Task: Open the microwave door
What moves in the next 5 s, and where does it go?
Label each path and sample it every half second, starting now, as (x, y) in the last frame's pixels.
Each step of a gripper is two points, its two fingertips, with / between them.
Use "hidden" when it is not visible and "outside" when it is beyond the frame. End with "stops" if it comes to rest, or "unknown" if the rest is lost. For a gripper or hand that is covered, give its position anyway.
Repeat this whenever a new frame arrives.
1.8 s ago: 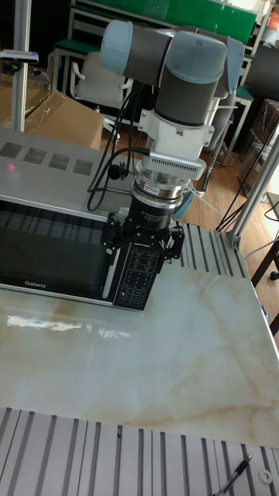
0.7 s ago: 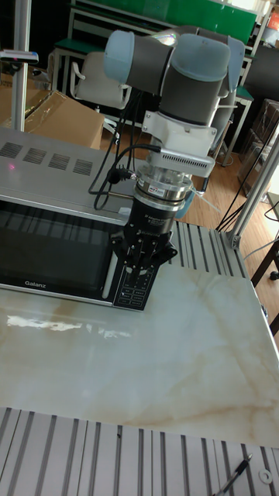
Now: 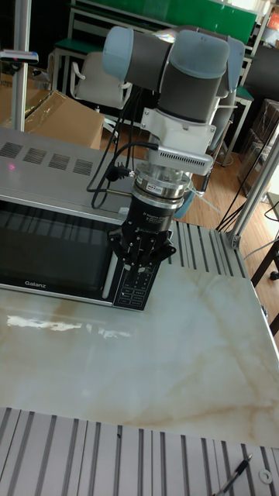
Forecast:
black two-finger gripper: (129, 280)/(132, 281) (128, 280)/(139, 282) (127, 276)/(140, 278) (126, 270)/(140, 272) (122, 264)/(139, 267) (113, 256)/(131, 259) (105, 251)/(123, 253) (107, 254)/(125, 256) (107, 256)/(125, 258) stops

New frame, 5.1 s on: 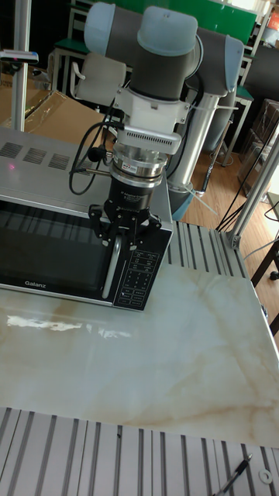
black two-finger gripper: (108, 256)/(126, 259) (107, 257)/(125, 260) (107, 258)/(124, 261) (108, 259)/(124, 261) (109, 260)/(124, 262) (109, 260)/(124, 262) (109, 259)/(123, 262) (109, 260)/(123, 262) stops

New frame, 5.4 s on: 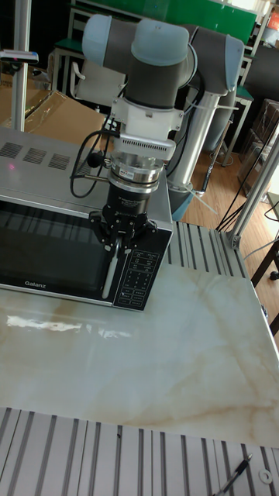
black two-finger gripper: (110, 261)/(121, 263) (111, 261)/(121, 262) (111, 262)/(121, 263) (110, 264)/(120, 265) (109, 268)/(119, 269) (109, 272)/(117, 273) (109, 270)/(119, 271) (109, 268)/(121, 269) (109, 265)/(124, 267) (109, 265)/(123, 266) (110, 265)/(120, 266)

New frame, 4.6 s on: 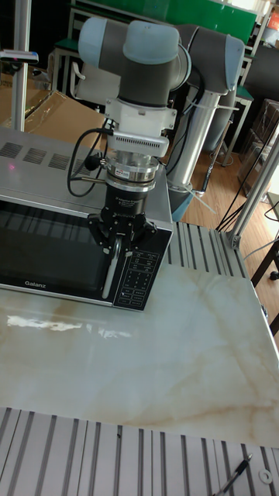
black two-finger gripper: (109, 265)/(123, 266) (110, 265)/(120, 266) (111, 266)/(117, 266) (111, 266)/(115, 266) (107, 264)/(120, 266) (103, 261)/(125, 265) (101, 260)/(129, 265) (104, 262)/(127, 266) (106, 263)/(125, 267) (107, 264)/(123, 267) (108, 264)/(121, 266)

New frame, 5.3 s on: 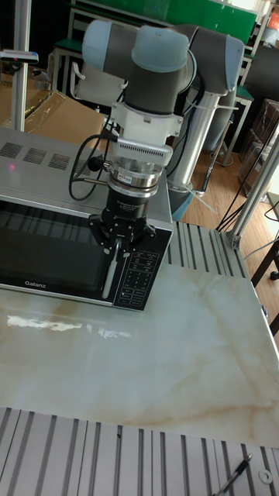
black two-finger gripper: (109, 265)/(119, 266) (110, 271)/(122, 273) (110, 277)/(126, 279) (111, 283)/(129, 286) (106, 274)/(125, 278) (99, 263)/(122, 268) (102, 266)/(119, 269) (105, 268)/(116, 270) (108, 270)/(112, 271) (108, 270)/(114, 271) (106, 266)/(119, 269)

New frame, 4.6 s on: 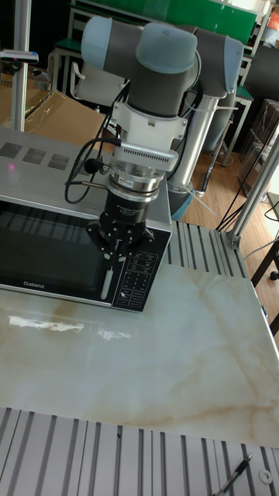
black two-finger gripper: (109, 269)/(115, 271) (105, 266)/(120, 269) (102, 262)/(126, 267) (101, 261)/(128, 266) (104, 263)/(125, 268) (105, 264)/(123, 268) (105, 265)/(121, 268) (106, 265)/(120, 267) stops

